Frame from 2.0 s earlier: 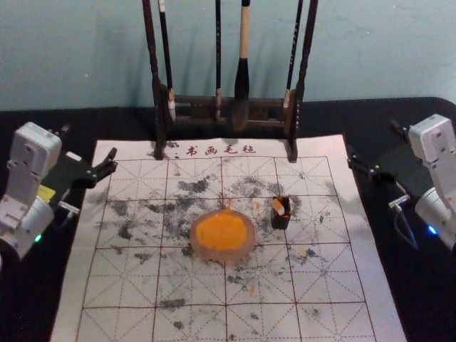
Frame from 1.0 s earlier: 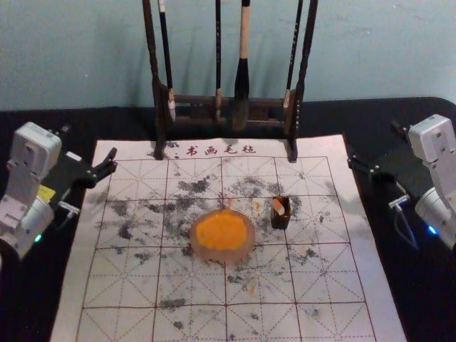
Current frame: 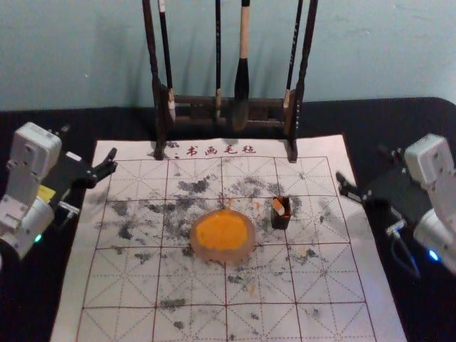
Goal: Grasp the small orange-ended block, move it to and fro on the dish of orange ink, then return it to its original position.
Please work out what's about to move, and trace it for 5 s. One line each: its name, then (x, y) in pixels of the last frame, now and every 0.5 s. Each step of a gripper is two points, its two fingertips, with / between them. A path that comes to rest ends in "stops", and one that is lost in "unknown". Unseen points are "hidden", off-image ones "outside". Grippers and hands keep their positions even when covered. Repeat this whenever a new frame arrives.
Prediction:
small orange-ended block: (280, 212) (280, 212) (280, 212) (280, 212) (280, 212) (280, 212) (280, 212) (280, 212) (285, 194) (285, 172) (257, 183)
robot's right gripper: (340, 171)/(379, 146) (298, 229)/(331, 193) (269, 227)/(299, 190) (261, 216)/(292, 182) (256, 221)/(287, 186) (256, 219)/(286, 186) (263, 211)/(279, 193) (270, 205)/(274, 200) (276, 187)/(280, 182) (283, 158)/(288, 154) (253, 170)/(257, 166)

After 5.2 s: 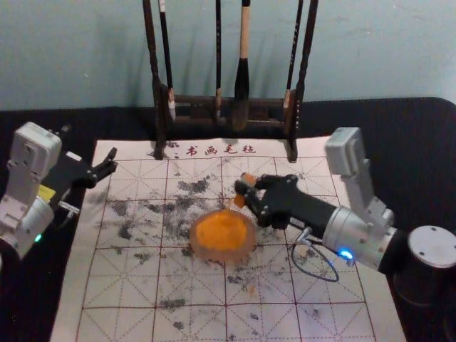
small orange-ended block: (244, 190) (232, 203) (224, 210) (223, 211) (222, 212) (226, 215) (229, 217) (226, 220) (218, 224) (217, 217) (222, 217)
robot's right gripper: (238, 181)/(242, 177) (223, 197)/(226, 192) (216, 200)/(219, 195) (214, 202)/(218, 197) (213, 203)/(217, 198) (218, 201)/(221, 196) (223, 203)/(227, 198) (223, 216)/(226, 211) (210, 219)/(213, 214) (207, 208)/(210, 203) (219, 198)/(223, 194)

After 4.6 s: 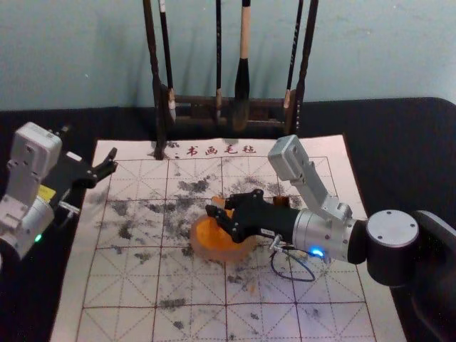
small orange-ended block: (217, 214) (224, 218) (231, 221) (227, 218) (221, 213) (225, 212) (234, 217) (232, 225) (228, 218) (223, 211) (234, 194)
robot's right gripper: (209, 205)/(212, 201) (221, 198)/(225, 194) (226, 211)/(229, 206) (213, 219)/(216, 214) (205, 208)/(208, 204) (218, 198)/(221, 193) (228, 208)/(232, 203) (223, 220)/(226, 215) (207, 218)/(210, 213) (210, 204)/(214, 199) (220, 198)/(223, 193)

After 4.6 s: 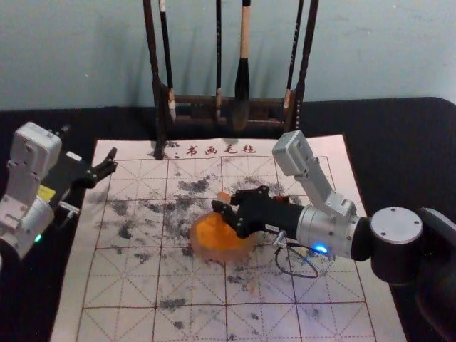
small orange-ended block: (222, 210) (236, 190) (250, 171) (264, 151) (285, 180) (291, 194) (289, 197) (287, 201) (284, 205) (282, 208) (282, 209)
robot's right gripper: (214, 201)/(218, 196) (220, 197)/(223, 193) (223, 174)/(227, 170) (259, 140)/(263, 136) (290, 166)/(295, 162) (286, 184)/(291, 181) (285, 183)/(290, 180) (282, 189)/(287, 186) (278, 191)/(283, 188) (276, 199)/(280, 195) (276, 198)/(281, 195)

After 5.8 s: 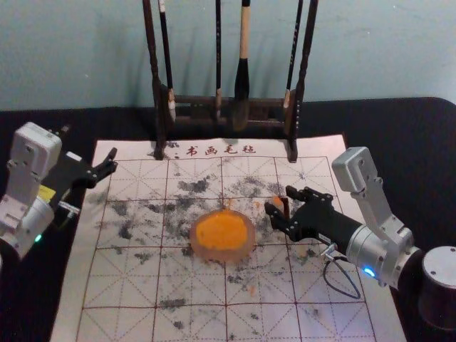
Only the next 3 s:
robot's right gripper: (268, 203)/(286, 188) (262, 209)/(294, 183) (261, 209)/(294, 182) (305, 138)/(349, 116) (319, 174)/(361, 156) stops

